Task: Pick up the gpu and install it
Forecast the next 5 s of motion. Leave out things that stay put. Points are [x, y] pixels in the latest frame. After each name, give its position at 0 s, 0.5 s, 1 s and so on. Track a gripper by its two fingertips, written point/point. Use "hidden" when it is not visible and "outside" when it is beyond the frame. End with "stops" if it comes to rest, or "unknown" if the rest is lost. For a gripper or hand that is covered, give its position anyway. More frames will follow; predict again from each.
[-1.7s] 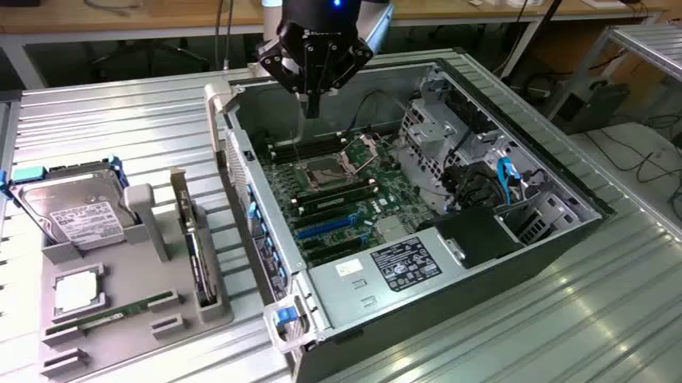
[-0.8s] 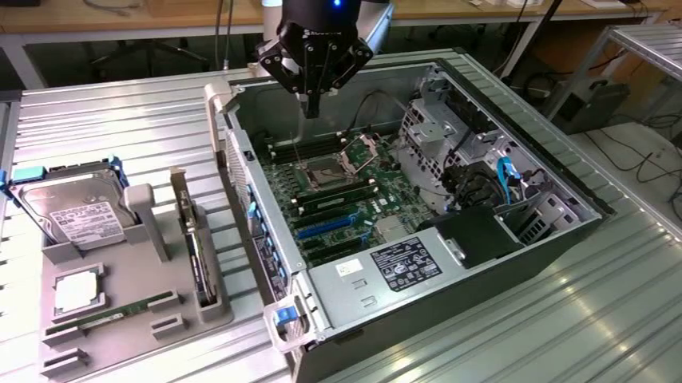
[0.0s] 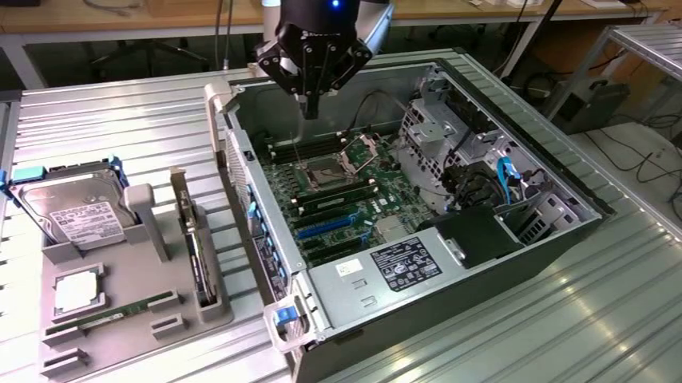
gripper: [309, 116]/[309, 116] [303, 124]/[303, 124] [294, 133]/[293, 133] [280, 141]/[280, 141] [264, 150]/[263, 150] [242, 161]/[241, 161] [225, 170]/[225, 170] [208, 179]/[207, 179] [192, 188]/[192, 188] stops

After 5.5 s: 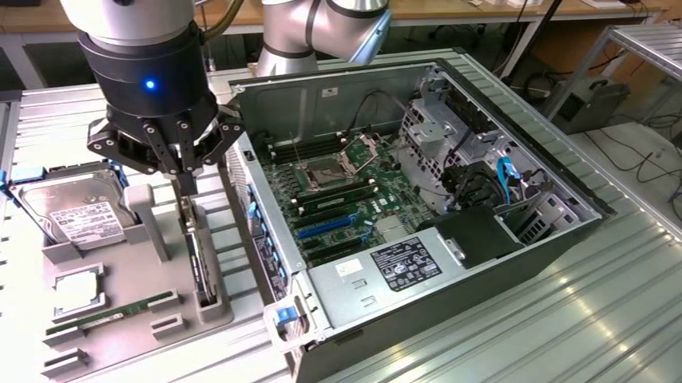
gripper: [191, 190]/[190, 190] [201, 189]/[181, 193] [203, 194]/[177, 199] [201, 200]/[175, 205] [199, 207]/[174, 213] [199, 214]/[174, 219] [199, 221]/[174, 227] [200, 229]/[176, 234] [201, 234]/[178, 239] [202, 238]/[179, 244] [204, 243]/[181, 249]

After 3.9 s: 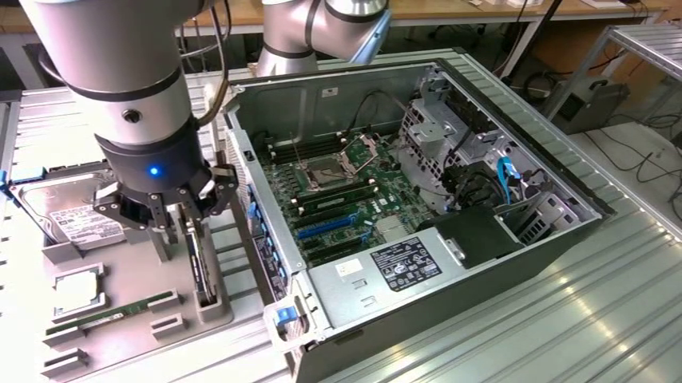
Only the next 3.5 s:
gripper: [201, 233]/[177, 238] [202, 238]/[179, 243] [204, 243]/[181, 248] [205, 246]/[183, 251] stops

